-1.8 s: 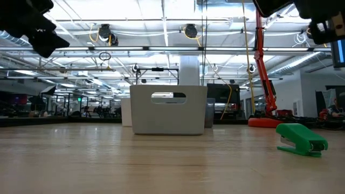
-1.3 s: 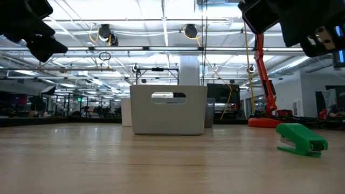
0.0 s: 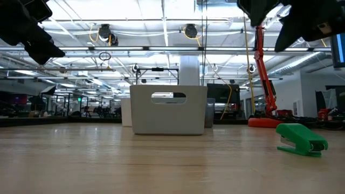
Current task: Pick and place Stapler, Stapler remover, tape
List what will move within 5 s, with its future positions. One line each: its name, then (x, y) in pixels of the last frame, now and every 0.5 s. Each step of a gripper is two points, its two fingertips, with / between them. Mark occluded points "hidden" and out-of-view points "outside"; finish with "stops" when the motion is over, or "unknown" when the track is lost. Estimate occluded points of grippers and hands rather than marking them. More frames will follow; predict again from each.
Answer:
green stapler: (302, 140) (302, 140) (302, 140) (302, 140) (301, 140) (301, 140) (278, 113) (192, 60) (168, 73) (166, 83) (164, 92)
robot's left gripper: (65, 55)/(51, 40) (64, 57)/(51, 41) (63, 57)/(51, 42) (64, 58)/(51, 43) (64, 58)/(51, 43) (64, 58)/(51, 43) (64, 58)/(51, 43) (64, 58)/(52, 42) (67, 59)/(57, 44) stops
robot's right gripper: (257, 29)/(278, 51) (269, 83)/(293, 96) (282, 116)/(306, 124) (279, 137)/(303, 142) (274, 136)/(296, 141) (282, 142)/(296, 145) (269, 117)/(278, 120) (178, 54)/(183, 59) (163, 67)/(167, 71) (157, 79)/(161, 83) (158, 97)/(162, 100)

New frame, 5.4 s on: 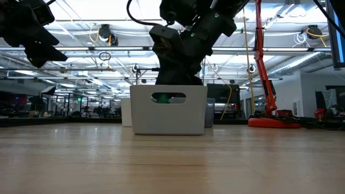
robot's left gripper: (67, 59)/(59, 44) (67, 59)/(59, 44) (68, 56)/(60, 40) (65, 34)/(47, 14) (68, 21)/(49, 2) (70, 20)/(56, 5) (75, 37)/(60, 23) (71, 45)/(54, 32) (67, 44)/(46, 31) stops
robot's right gripper: (157, 96)/(161, 100) (155, 94)/(162, 101) (154, 54)/(161, 66) (180, 21)/(181, 33) (233, 32)/(231, 45) (273, 25)/(266, 39) (285, 29)/(278, 43) (277, 45)/(269, 56) (276, 61)/(269, 72) stops

